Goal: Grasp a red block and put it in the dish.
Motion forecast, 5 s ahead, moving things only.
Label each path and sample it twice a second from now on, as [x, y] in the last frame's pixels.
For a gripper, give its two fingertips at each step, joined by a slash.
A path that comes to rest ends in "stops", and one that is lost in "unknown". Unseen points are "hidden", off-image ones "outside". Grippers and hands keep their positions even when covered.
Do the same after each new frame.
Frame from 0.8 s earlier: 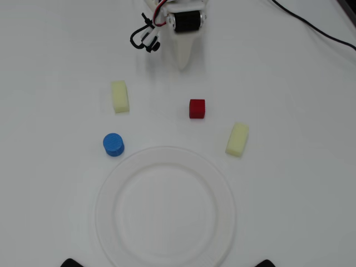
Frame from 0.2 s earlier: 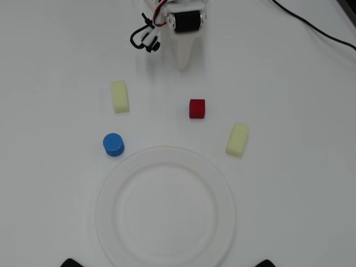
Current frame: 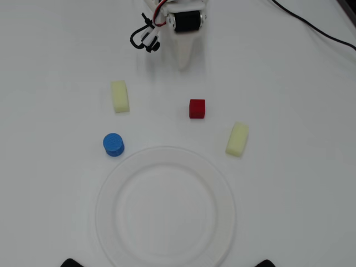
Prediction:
red block: [197, 108] [197, 108] [197, 108] [197, 108] [197, 108] [196, 107] [196, 107] [193, 112] [189, 126] [177, 149] [163, 172]
white robot gripper: [182, 70]/[181, 67] [181, 69]/[180, 66] [180, 63]/[179, 61] [189, 72]/[187, 65] [204, 100]/[199, 86] [202, 106]/[197, 93] [200, 112]/[195, 100] [197, 123]/[192, 110] [193, 138]/[188, 126] [180, 162]/[176, 149] [164, 185]/[163, 170]

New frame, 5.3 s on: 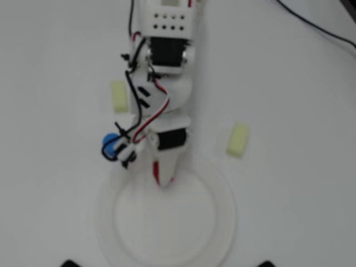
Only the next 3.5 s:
red block: [164, 173] [166, 182] stops
white robot gripper: [164, 186]/[163, 171] [174, 184]/[166, 164] [188, 141]/[171, 111] [197, 93]/[175, 71] [187, 83]/[175, 68] [175, 71]/[175, 67] stops

